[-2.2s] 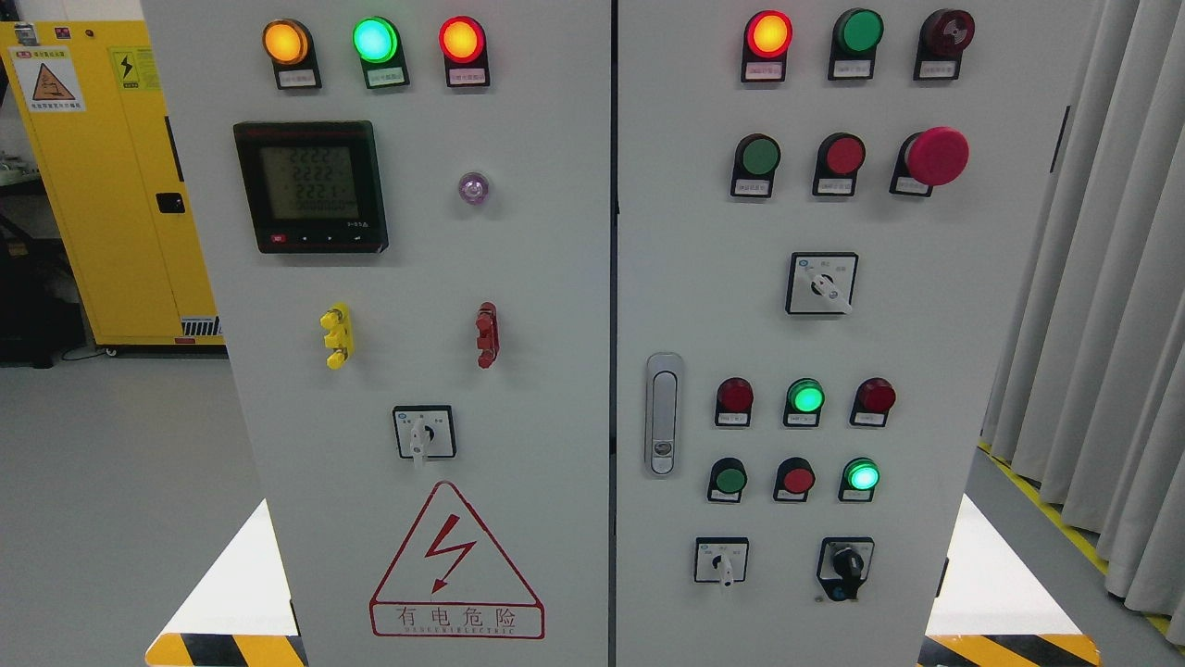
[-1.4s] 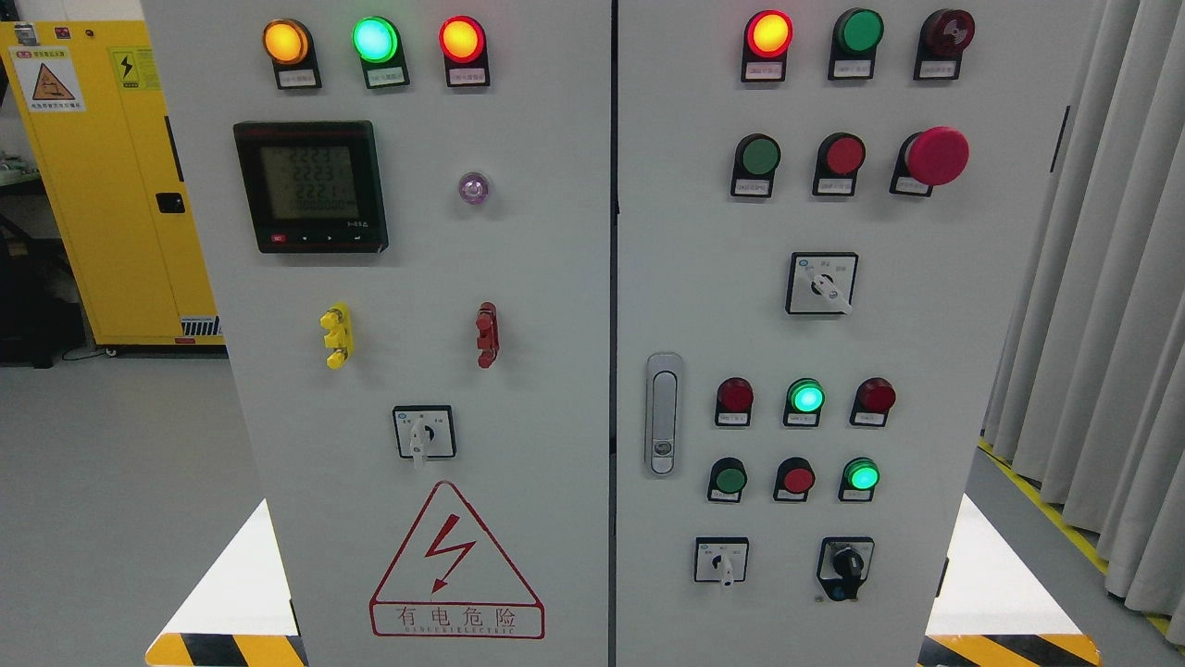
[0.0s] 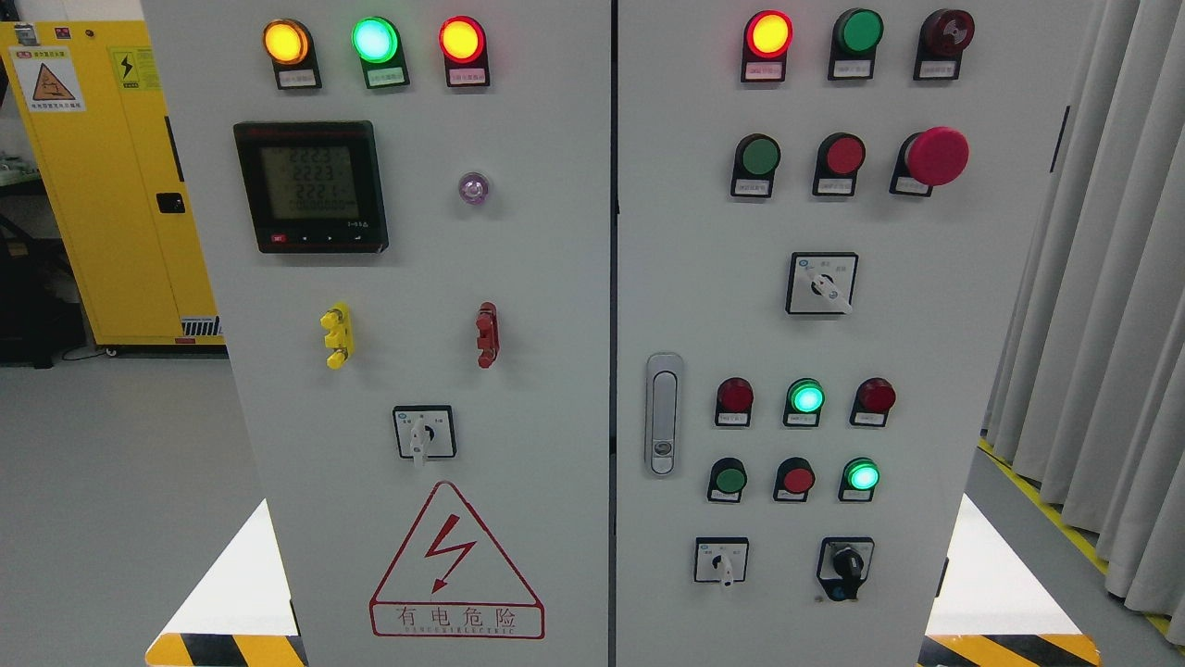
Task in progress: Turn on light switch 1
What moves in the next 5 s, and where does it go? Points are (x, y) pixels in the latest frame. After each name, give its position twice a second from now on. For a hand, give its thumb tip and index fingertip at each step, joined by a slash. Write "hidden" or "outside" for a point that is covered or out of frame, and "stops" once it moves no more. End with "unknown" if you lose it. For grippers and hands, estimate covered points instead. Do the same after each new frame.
grey robot hand: outside outside outside outside outside (427, 595)/(406, 601) (435, 562)/(415, 569) (426, 538)/(407, 548) (420, 517)/(400, 526) (417, 497)/(395, 508) (417, 479)/(394, 490)

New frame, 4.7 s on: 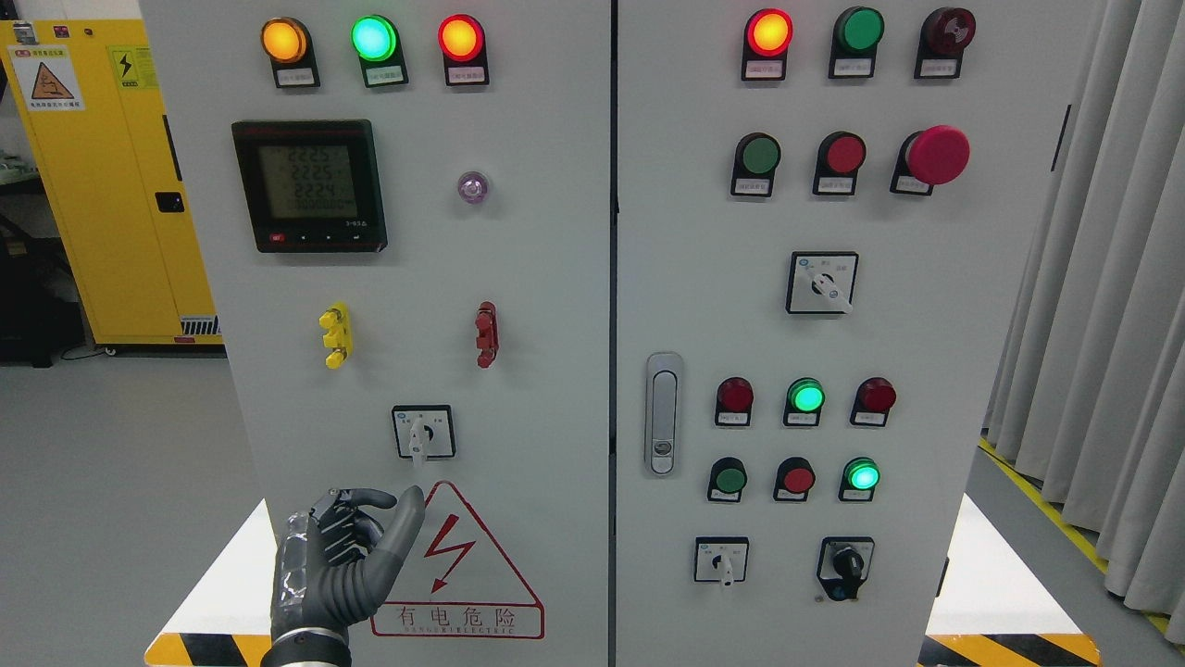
grey robot hand: (415, 489)/(392, 500) (418, 472)/(394, 484) (426, 463)/(404, 474) (425, 455)/(403, 468) (431, 450)/(409, 463) (431, 446)/(409, 460) (434, 443)/(409, 458) (437, 441)/(411, 458) (436, 439)/(410, 456) stops

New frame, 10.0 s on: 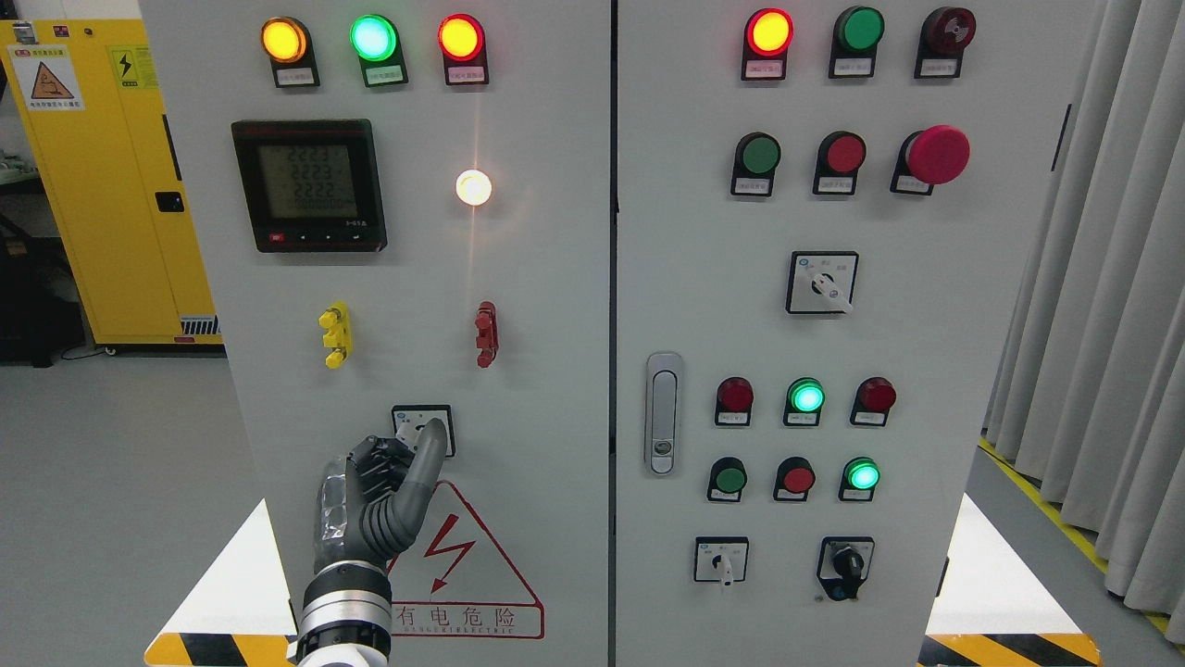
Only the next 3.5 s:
grey robot hand: (435, 422)/(409, 450) (430, 434)/(409, 456) (413, 474)/(396, 500) (383, 608)/(367, 626) outside outside outside outside

